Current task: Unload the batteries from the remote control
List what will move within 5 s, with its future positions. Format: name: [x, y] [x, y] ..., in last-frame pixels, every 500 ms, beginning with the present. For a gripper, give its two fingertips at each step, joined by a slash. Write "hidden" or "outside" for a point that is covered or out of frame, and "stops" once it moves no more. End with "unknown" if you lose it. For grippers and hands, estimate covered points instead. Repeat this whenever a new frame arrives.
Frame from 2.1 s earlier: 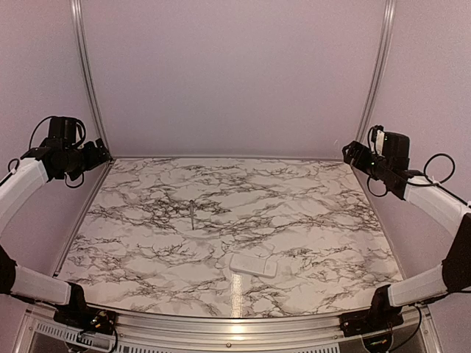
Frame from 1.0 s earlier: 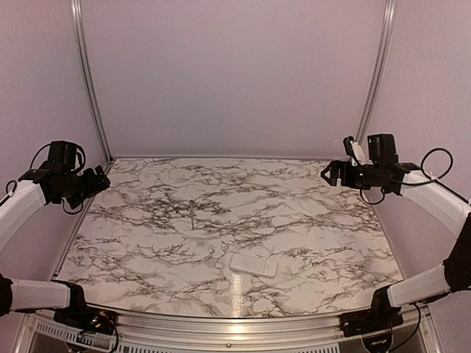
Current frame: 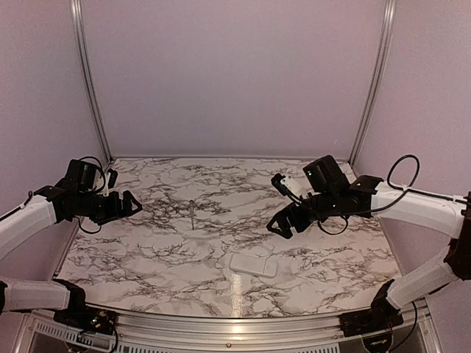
white remote control: [253, 265] [253, 265] [253, 265] [253, 265] [253, 265] [253, 265] [253, 266] [252, 266] [252, 262] [252, 257] [248, 244]
robot's left gripper: [119, 214]/[141, 207] [122, 213]/[144, 208] [114, 211]/[137, 205] [109, 210]/[133, 204] [109, 208]/[133, 202] [108, 207]/[132, 201] [108, 207]/[132, 201] [108, 207]/[132, 201] [108, 207]/[132, 201] [111, 210]/[135, 202] [145, 215]/[157, 202]
robot's right gripper: [268, 228]/[288, 213] [259, 260]/[272, 237] [270, 270]/[276, 243] [266, 271]/[272, 244] [268, 279]/[274, 252] [263, 279]/[268, 255] [262, 279]/[266, 258] [263, 276]/[266, 260] [263, 274]/[266, 259] [263, 269]/[267, 253] [257, 254]/[262, 239]

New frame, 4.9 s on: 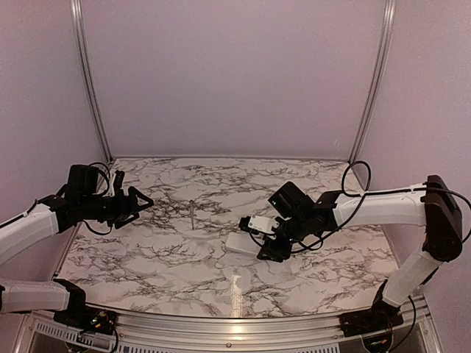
white remote control: [249, 246] [243, 232] [243, 224] [243, 224] [244, 224] [244, 226] [246, 223] [245, 206] [241, 187] [243, 181] [242, 181]
white battery cover: hidden hidden [260, 229] [260, 229] [260, 229] [261, 230] [263, 228] [265, 209] [261, 187] [263, 181] [262, 180]
robot's left gripper: [138, 215]/[153, 203] [181, 220]/[190, 210] [217, 223]/[225, 214] [234, 225]/[239, 219] [240, 226]/[242, 223] [241, 227]/[242, 224] [239, 224]/[241, 222] [238, 210]/[239, 207] [234, 193]/[233, 188] [235, 187]/[235, 182] [234, 185]/[234, 180]
robot's right gripper: [259, 258]/[264, 242] [254, 244]/[260, 229] [255, 239]/[261, 224] [254, 240]/[260, 224] [255, 239]/[261, 223] [254, 240]/[265, 213] [260, 223]/[278, 198] [261, 174]/[288, 170] [259, 161]/[280, 178] [261, 157]/[274, 176] [258, 164]/[270, 182]

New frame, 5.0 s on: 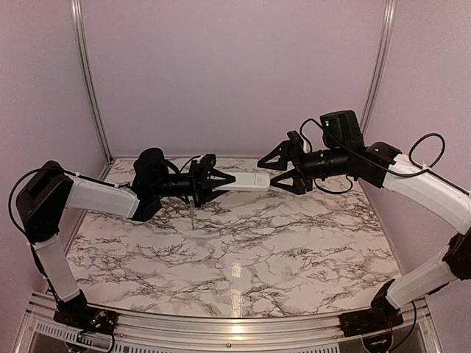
white remote control: [242, 181] [242, 178] [242, 177] [241, 174] [239, 169] [240, 170] [240, 169] [237, 166] [228, 159] [227, 160] [221, 179]
white battery cover: [262, 180] [262, 177] [262, 175] [261, 172] [260, 167] [261, 168] [260, 167] [259, 164] [262, 171] [245, 261] [248, 277]
robot's left gripper: [234, 185]/[234, 180] [235, 182]/[234, 176] [235, 181]/[234, 175] [235, 179]/[234, 174] [232, 175]/[231, 169] [233, 175]/[232, 170] [232, 173]/[230, 168] [229, 170]/[227, 165] [220, 164]/[218, 158] [219, 165]/[217, 160] [212, 180]/[212, 175]
robot's right gripper: [258, 164]/[270, 182] [250, 172]/[262, 186] [254, 169]/[262, 179] [255, 170]/[261, 177] [255, 165]/[259, 170] [250, 163]/[256, 172] [251, 162]/[256, 169] [251, 158]/[255, 165] [260, 162]/[263, 167] [261, 165]/[262, 167] [262, 170]/[265, 175]

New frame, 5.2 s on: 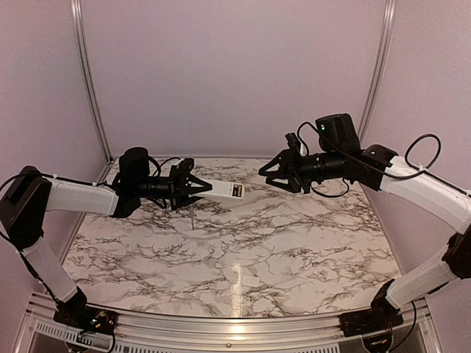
white remote control: [219, 190] [212, 213] [216, 227] [214, 238] [213, 245] [211, 248] stops
robot's left gripper: [210, 192]/[211, 187] [206, 214]/[207, 211] [210, 228]/[212, 225] [209, 238]/[212, 236] [209, 245]/[212, 242] [200, 251]/[209, 247] [190, 249]/[210, 240] [172, 223]/[197, 217] [155, 205]/[180, 202] [176, 210]/[195, 209] [185, 220]/[197, 220]
robot's right gripper: [260, 171]/[267, 179] [260, 179]/[271, 191] [258, 181]/[279, 199] [264, 185]/[285, 203] [267, 186]/[288, 204] [271, 186]/[292, 203] [277, 189]/[298, 207] [278, 190]/[299, 207] [278, 190]/[299, 207] stops

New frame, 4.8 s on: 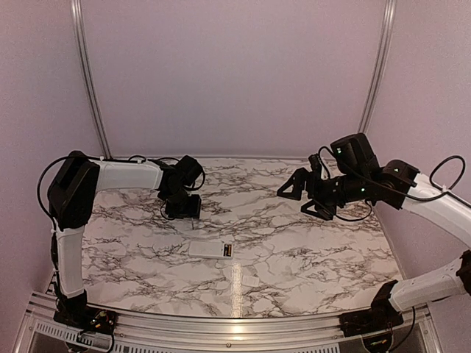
clear-handled screwdriver: [192, 215] [192, 215] [194, 217] [198, 222] [198, 219] [200, 204] [197, 198] [203, 198] [209, 202] [221, 211] [229, 209]
robot's left gripper: [182, 217]/[198, 217] [188, 219]/[196, 220] [194, 222]/[196, 222] [193, 228]/[200, 230] [195, 228]/[196, 229] [190, 216]/[191, 216] [187, 210]/[187, 210] [193, 210]/[194, 211] [197, 213]/[198, 214] [210, 218]/[210, 220] [218, 215]/[219, 216]
robot's right gripper: [278, 193]/[301, 209] [271, 191]/[295, 205] [269, 191]/[293, 204] [269, 192]/[294, 205] [269, 192]/[293, 205] [267, 190]/[291, 205] [265, 187]/[288, 203] [258, 187]/[280, 205] [233, 187]/[254, 207] [225, 186]/[241, 208] [227, 193]/[240, 209]

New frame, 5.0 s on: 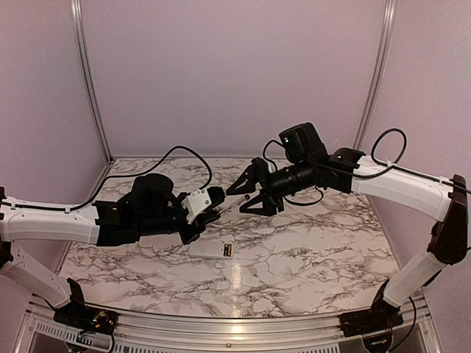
clear-handled screwdriver: [229, 209] [233, 212] [234, 212] [242, 195] [261, 167] [255, 148] [247, 151] [241, 154] [240, 152] [241, 153] [242, 156]
robot's left gripper: [218, 215]/[219, 216] [222, 217]/[222, 219] [220, 213]/[224, 224] [193, 180]/[215, 211] [180, 146]/[200, 155] [211, 154]/[213, 149] [219, 152]/[216, 145] [224, 155]/[222, 151] [224, 153]/[223, 152] [225, 153]/[224, 152] [228, 156]/[227, 155]
robot's right gripper: [227, 193]/[240, 209] [232, 207]/[239, 214] [234, 211]/[237, 213] [251, 187]/[254, 189] [259, 164]/[260, 166] [262, 150]/[262, 151] [255, 152]/[255, 153] [247, 155]/[248, 156] [247, 154]/[247, 155] [243, 158]/[244, 161] [243, 154]/[243, 156]

